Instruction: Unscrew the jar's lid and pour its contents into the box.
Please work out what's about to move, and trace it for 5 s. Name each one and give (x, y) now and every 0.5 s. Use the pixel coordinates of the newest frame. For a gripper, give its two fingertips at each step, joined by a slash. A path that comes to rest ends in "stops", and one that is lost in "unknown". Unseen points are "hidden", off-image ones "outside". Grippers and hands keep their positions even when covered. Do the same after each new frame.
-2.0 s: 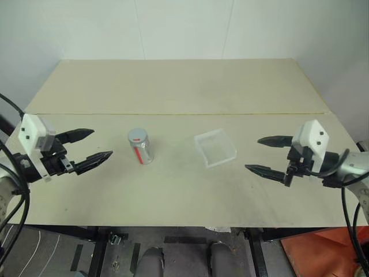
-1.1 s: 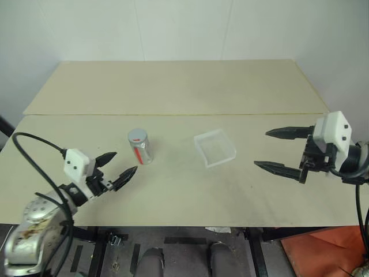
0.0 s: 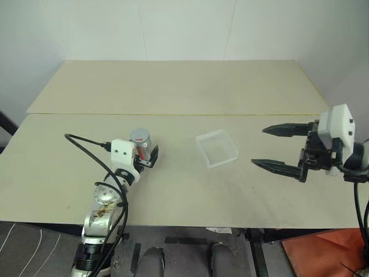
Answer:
silver jar with red stripe: (142, 148) (142, 148) (149, 147) (162, 141) (177, 135) (183, 133) (181, 131) (178, 133) (172, 138) (167, 144) (172, 136)
gray lid with red mark: (138, 136) (138, 136) (147, 134) (160, 127) (176, 120) (183, 117) (180, 115) (177, 117) (171, 122) (165, 128) (171, 120)
left gripper: (134, 140)/(158, 145) (137, 137)/(162, 141) (143, 133)/(160, 137) (165, 128)/(175, 137) (190, 124)/(192, 138) (199, 122)/(199, 138) (198, 121)/(196, 137) (195, 123)/(194, 139) (188, 128)/(188, 145) (181, 133)/(183, 151) (189, 126)/(189, 143)
right gripper: (262, 130)/(251, 160) (261, 132)/(251, 161) (262, 130)/(251, 160) (236, 116)/(222, 144) (204, 102)/(188, 127) (188, 99)/(171, 122) (184, 102)/(169, 124) (179, 102)/(167, 126) (171, 105)/(166, 132) (164, 108)/(165, 138) (167, 103)/(158, 130)

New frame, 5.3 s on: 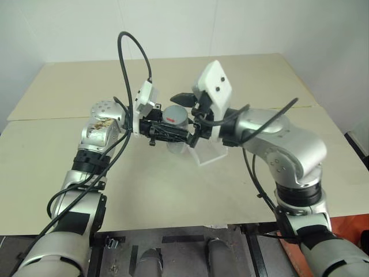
silver jar with red stripe: (176, 132) (170, 133) (170, 132) (172, 131) (171, 131) (168, 131) (163, 130) (161, 130) (166, 131) stops
gray lid with red mark: (175, 116) (169, 117) (169, 116) (171, 114) (170, 113) (166, 113) (161, 113) (157, 113) (164, 113) stops
left gripper: (194, 122)/(192, 138) (188, 123)/(186, 139) (188, 122)/(186, 138) (190, 120)/(189, 136) (189, 120)/(188, 136) (186, 121)/(185, 137) (181, 120)/(180, 136) (179, 120)/(178, 136) (184, 120)/(183, 136) stops
right gripper: (170, 99)/(153, 125) (172, 100)/(155, 124) (174, 98)/(157, 123) (176, 94)/(158, 120) (173, 94)/(155, 119) (168, 96)/(151, 119) (185, 93)/(169, 114) (201, 89)/(184, 110) (181, 95)/(164, 118) (169, 98)/(152, 122) (164, 101)/(151, 121)

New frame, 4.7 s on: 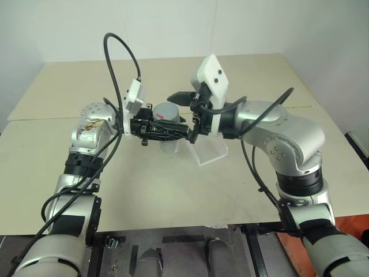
silver jar with red stripe: (168, 131) (166, 130) (164, 129) (162, 116) (180, 110) (228, 116) (219, 115) (187, 96) (176, 111) (212, 97) (221, 111)
gray lid with red mark: (166, 113) (164, 113) (236, 90) (257, 151) (262, 152) stops
left gripper: (186, 121)/(185, 137) (184, 121)/(183, 136) (180, 121)/(180, 136) (175, 105)/(179, 119) (193, 99)/(193, 113) (245, 122)/(240, 128) (236, 119)/(232, 125) (188, 89)/(198, 98) (176, 103)/(188, 111) (228, 100)/(225, 109) (236, 115)/(232, 121)
right gripper: (167, 99)/(150, 123) (163, 102)/(151, 119) (232, 83)/(222, 92) (255, 145)/(245, 147) (248, 130)/(231, 143) (246, 127)/(229, 143) (252, 121)/(234, 135) (250, 125)/(232, 139) (247, 125)/(229, 139) (249, 122)/(232, 138) (252, 122)/(234, 138)

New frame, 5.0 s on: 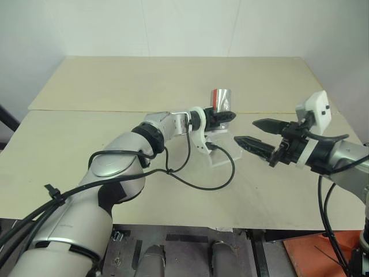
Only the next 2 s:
silver jar with red stripe: (221, 111) (202, 93) (182, 106) (170, 121) (162, 130)
left gripper: (236, 115)/(232, 121) (219, 85)/(217, 96) (189, 96)/(196, 109) (168, 115)/(183, 127) (152, 131)/(167, 147)

